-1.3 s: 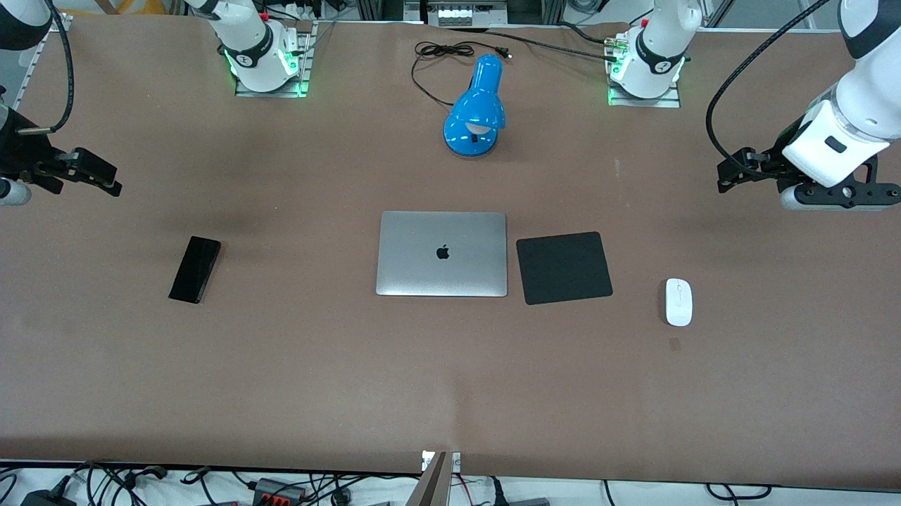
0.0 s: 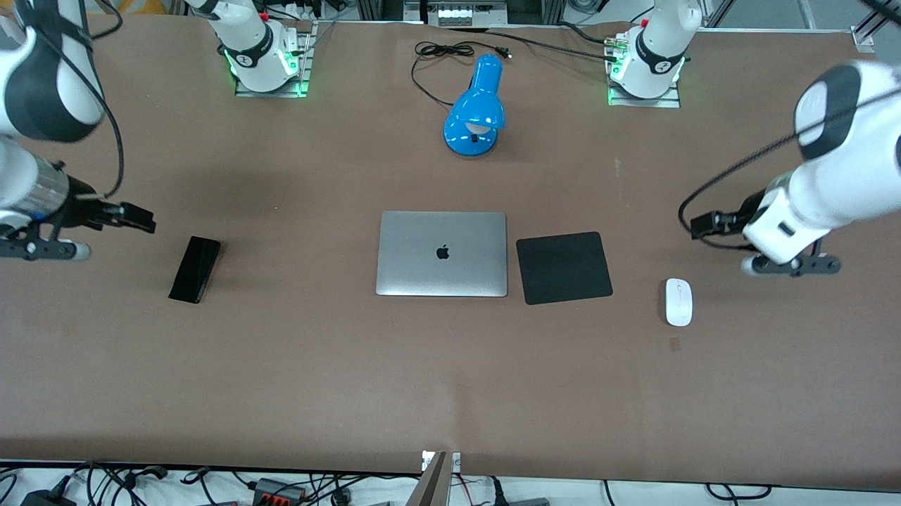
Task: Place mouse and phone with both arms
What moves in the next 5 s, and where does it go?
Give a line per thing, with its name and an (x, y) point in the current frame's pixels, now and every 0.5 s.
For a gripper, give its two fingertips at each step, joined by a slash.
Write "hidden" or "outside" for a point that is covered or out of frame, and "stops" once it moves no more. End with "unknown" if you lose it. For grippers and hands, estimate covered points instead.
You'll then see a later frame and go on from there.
black phone: (194, 268) (194, 268) (194, 268) (194, 268) (194, 268) (195, 269) (198, 270) (248, 269) (298, 268) (340, 266) (351, 263)
white computer mouse: (679, 301) (679, 301) (679, 301) (679, 301) (679, 301) (678, 302) (674, 303) (638, 292) (602, 280) (573, 272) (572, 275)
robot's left gripper: (694, 233)/(742, 233) (662, 277)/(702, 277) (660, 298)/(697, 302) (659, 303)/(696, 308) (659, 304)/(695, 309) (667, 307)/(695, 310) (662, 310)/(686, 313) (612, 297)/(636, 302) (566, 279)/(590, 281) (560, 277)/(584, 279) (556, 277)/(590, 279)
robot's right gripper: (103, 225)/(151, 228) (143, 254)/(181, 262) (167, 269)/(202, 278) (172, 268)/(205, 276) (174, 269)/(207, 278) (176, 269)/(208, 278) (181, 271)/(209, 278) (208, 278)/(239, 280) (291, 276)/(322, 275) (326, 272)/(355, 273) (335, 269)/(365, 268)

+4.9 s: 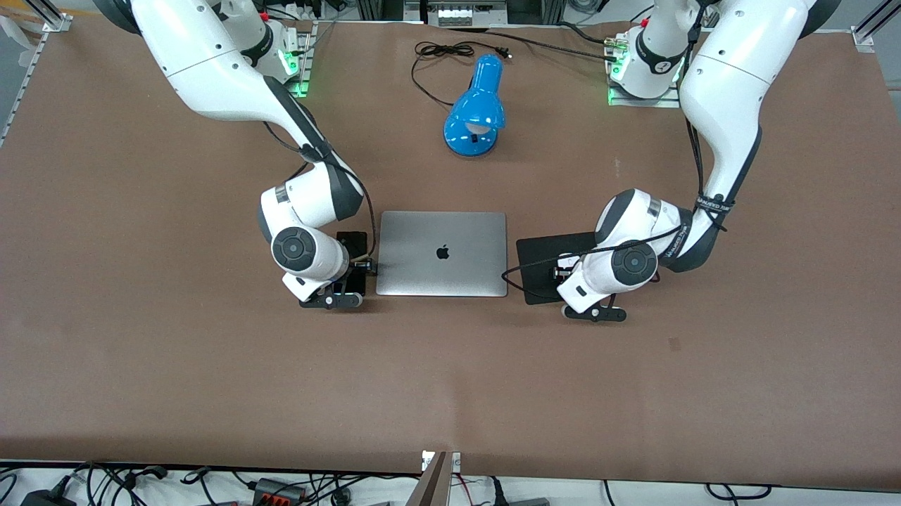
robot's left gripper: (557, 277)/(588, 279) (588, 289)/(628, 288) (693, 270)/(743, 266) (734, 234)/(790, 232) (732, 227)/(789, 225) (734, 215)/(788, 211) stops
robot's right gripper: (335, 269)/(364, 269) (328, 270)/(364, 269) (256, 271)/(299, 272) (146, 264)/(195, 271) (23, 242)/(81, 247) (41, 225)/(97, 228) (61, 193)/(115, 192) stops

